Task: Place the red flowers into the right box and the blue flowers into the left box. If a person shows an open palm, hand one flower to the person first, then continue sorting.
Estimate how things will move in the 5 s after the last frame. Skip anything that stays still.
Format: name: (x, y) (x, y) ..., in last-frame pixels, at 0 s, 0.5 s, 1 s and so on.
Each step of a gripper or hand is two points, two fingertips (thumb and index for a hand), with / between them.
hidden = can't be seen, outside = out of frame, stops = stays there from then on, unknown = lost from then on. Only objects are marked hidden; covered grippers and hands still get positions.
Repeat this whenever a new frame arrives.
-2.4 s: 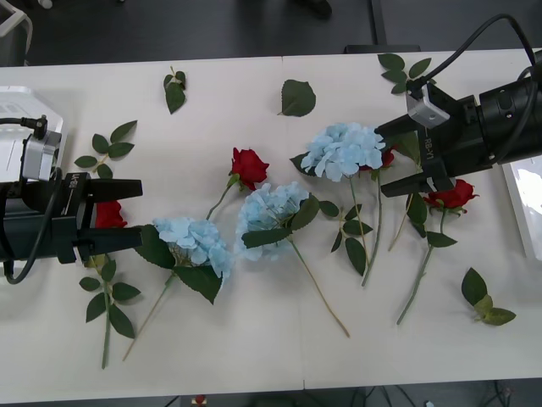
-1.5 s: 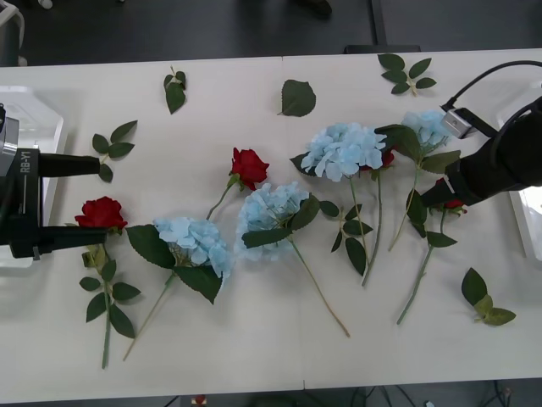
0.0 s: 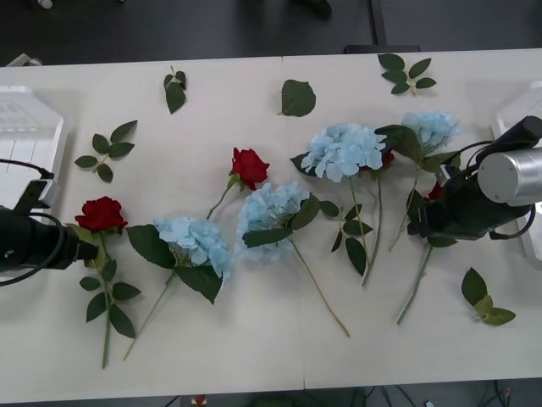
red rose: (439, 236) (439, 209) (439, 183) (534, 142) hidden hidden hidden hidden (540, 149) stops
red rose with leafy stem: (104, 275) (104, 275) (104, 275) (104, 275) (104, 275) (101, 277) (113, 233) (160, 165) (207, 97) (268, 72) (308, 63)
robot's left gripper: (93, 253)/(47, 252) (111, 264)/(67, 264) (119, 271)/(76, 270) (124, 272)/(81, 271) (116, 274)/(89, 273) (102, 273)/(101, 273) (111, 237)/(110, 237) (114, 126)/(113, 126) (182, 65)/(182, 65) (283, 43)/(283, 43) (314, 44)/(313, 44)
robot's right gripper: (412, 230)/(450, 234) (432, 231)/(434, 231) (455, 182)/(455, 182) (540, 104)/(540, 104) outside outside outside (465, 174)/(499, 155) (441, 159)/(473, 157) (411, 157)/(418, 153) (378, 141)/(373, 143)

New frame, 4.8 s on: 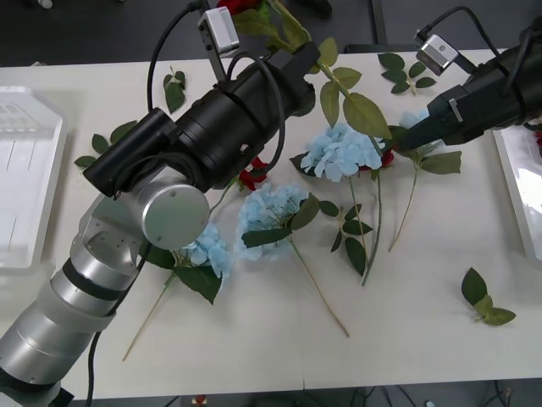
robot's left gripper: (312, 45)/(312, 45) (312, 40)/(311, 40) (309, 37)/(309, 37) (324, 29)/(294, 41) (318, 34)/(277, 49) (209, 64)/(181, 81) (148, 221)/(117, 207) (130, 279)/(96, 251) (159, 313)/(128, 275) (164, 305)/(134, 270) (176, 306)/(146, 274)
robot's right gripper: (402, 141)/(396, 144) (351, 147)/(349, 146) (349, 146)/(349, 146) (349, 146)/(349, 146) (365, 142)/(365, 142) (517, 134)/(517, 134) outside outside outside outside outside

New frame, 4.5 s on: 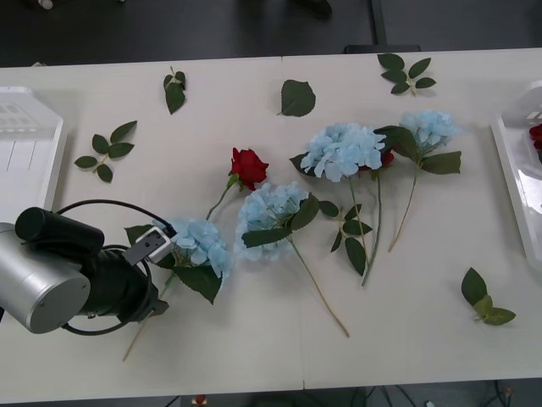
blue hydrangea: (180, 268) (180, 268) (180, 268) (180, 268) (180, 269) (170, 259) (151, 231) (106, 158) hidden hidden (2, 175)
blue hydrangea: (419, 161) (419, 161) (419, 161) (415, 160) (412, 158) (410, 156) (414, 142) (411, 102) (369, 56) (309, 30) (250, 31)
robot's left gripper: (164, 305)/(134, 270) (176, 306)/(146, 274) (181, 307)/(151, 276) (177, 300)/(160, 283) (167, 292)/(167, 291) (158, 280)/(157, 280) (135, 262)/(135, 262) (103, 193)/(102, 193) outside outside outside
robot's right gripper: outside outside (449, 187)/(485, 186) (411, 196)/(447, 196) (393, 184)/(429, 186) (401, 182)/(411, 183) (413, 177)/(413, 177) (404, 134)/(404, 134) (380, 84)/(380, 84) (299, 71)/(299, 70) (229, 64)/(230, 64)

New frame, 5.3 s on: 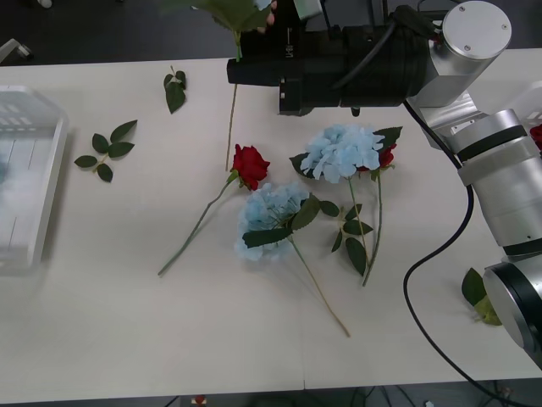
blue hydrangea: (235, 34) (235, 29) (232, 14) (229, 3) hidden hidden hidden hidden hidden hidden hidden
human hand: (233, 13)/(261, 31) (180, 67)/(232, 112) (183, 46)/(222, 79) (188, 10)/(206, 27) outside outside outside outside outside outside outside
robot's right gripper: (226, 67)/(226, 67) (226, 68)/(226, 67) outside outside outside outside outside (347, 98)/(374, 81) (417, 172)/(451, 151) (418, 185)/(453, 160) (372, 194)/(411, 179)

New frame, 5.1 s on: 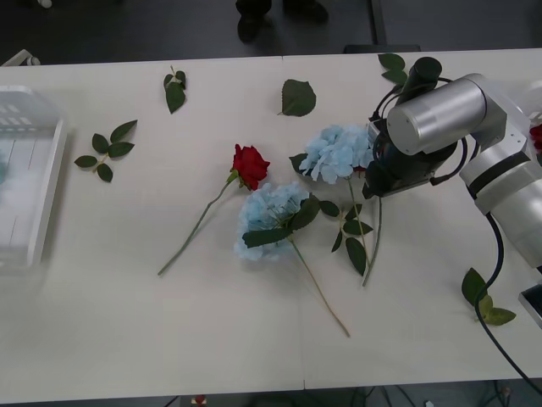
red rose: (377, 198) (377, 198) (377, 198) (380, 195) (389, 188) (397, 180) hidden hidden hidden hidden hidden
red rose: (223, 196) (223, 196) (223, 196) (223, 196) (223, 196) (223, 196) (224, 196) (224, 197) (209, 162) (171, 98) (234, 66)
robot's left gripper: outside outside (47, 162)/(6, 138) (155, 186)/(125, 165) (198, 212)/(171, 185) (220, 218)/(194, 191) (229, 230)/(204, 203) (228, 225)/(213, 211) (219, 205)/(219, 205) (160, 127)/(160, 127) (237, 83)/(237, 83)
robot's right gripper: (368, 193)/(407, 180) (371, 194)/(410, 183) (366, 198)/(405, 188) (360, 202)/(395, 194) (377, 198)/(378, 197) (399, 177)/(400, 177) outside outside outside outside outside

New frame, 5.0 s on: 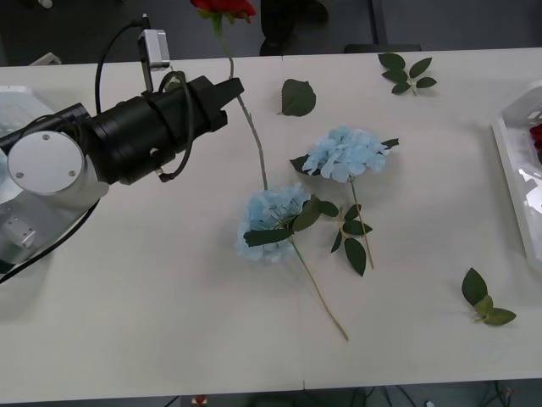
red rose: (234, 66) (325, 49) (376, 54) (378, 58) (377, 58) (375, 60) (370, 62) (388, 69) (505, 75) hidden hidden
robot's left gripper: (237, 83)/(237, 83) (326, 41)/(326, 41) (381, 52)/(381, 52) (383, 56)/(383, 56) (383, 56)/(382, 56) (384, 56)/(380, 57) (406, 47)/(362, 65) (404, 44)/(359, 63) (334, 65)/(305, 76) (250, 124)/(226, 123) (270, 171)/(231, 179)
robot's right gripper: outside (513, 141)/outside (461, 118)/(462, 120) (423, 118)/(412, 118) (398, 136)/(394, 135) (395, 136)/(395, 136) (396, 138)/(396, 138) (418, 147)/(418, 147) outside outside outside

